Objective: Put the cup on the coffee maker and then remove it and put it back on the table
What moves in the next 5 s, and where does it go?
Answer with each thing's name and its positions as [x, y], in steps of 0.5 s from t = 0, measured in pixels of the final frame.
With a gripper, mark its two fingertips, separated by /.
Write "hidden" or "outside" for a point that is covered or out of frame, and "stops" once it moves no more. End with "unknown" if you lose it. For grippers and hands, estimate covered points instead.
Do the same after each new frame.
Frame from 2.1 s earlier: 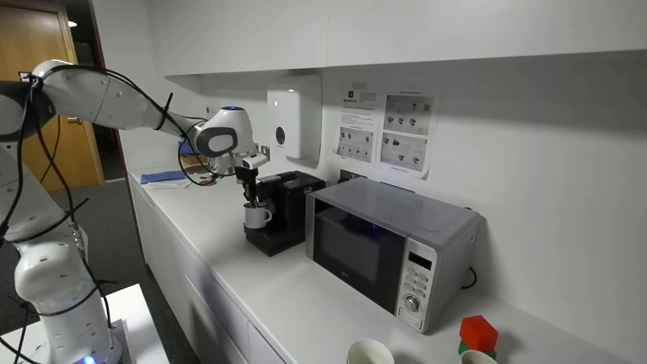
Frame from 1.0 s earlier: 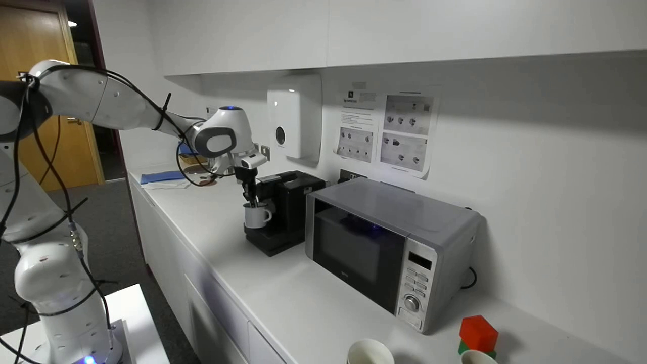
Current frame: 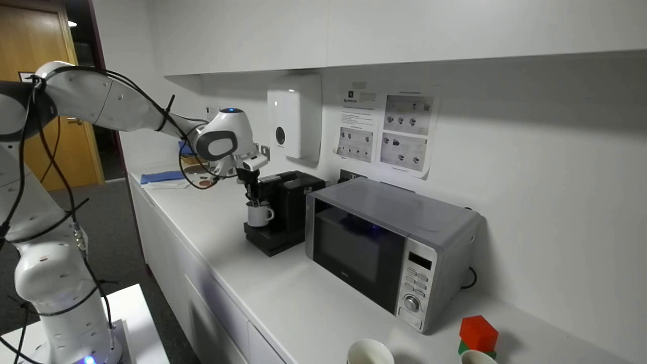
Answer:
gripper: [258, 207]/[258, 206] [256, 212]/[258, 204] [253, 217]/[255, 203] stops

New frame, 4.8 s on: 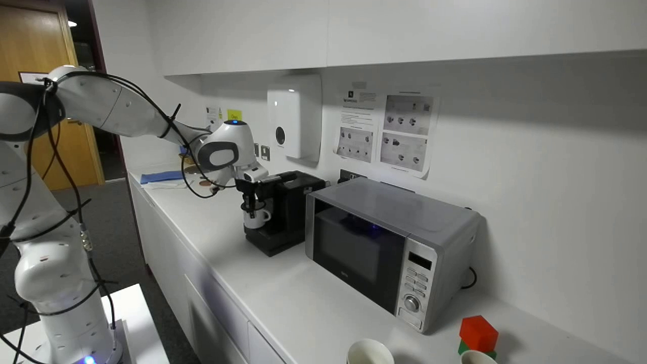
white mug with dark rim: [255, 215] [253, 215] [247, 216] [241, 216] [234, 217] [222, 219] [216, 226] [212, 232] stops
gripper: [254, 218]/[254, 217] [252, 219]/[252, 218] [250, 220]/[250, 219] [243, 221]/[243, 220] [233, 221]/[233, 220] [222, 224]/[222, 223] [215, 230]/[215, 229] [211, 237]/[212, 236] stops

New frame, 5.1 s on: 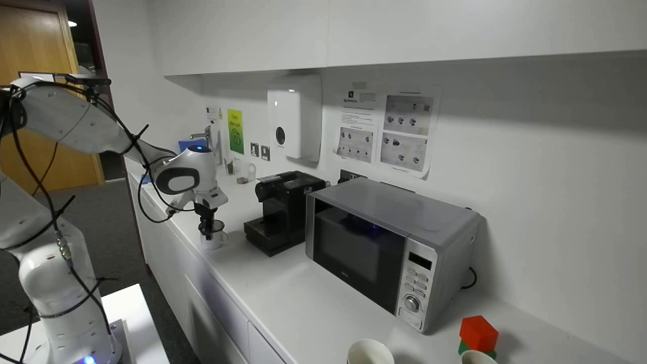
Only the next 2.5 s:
gripper: [210, 239]/[211, 238] [210, 243]/[212, 235] [210, 242]/[215, 227] [213, 241]/[220, 224] [222, 233]/[222, 218] [234, 223]/[226, 210]

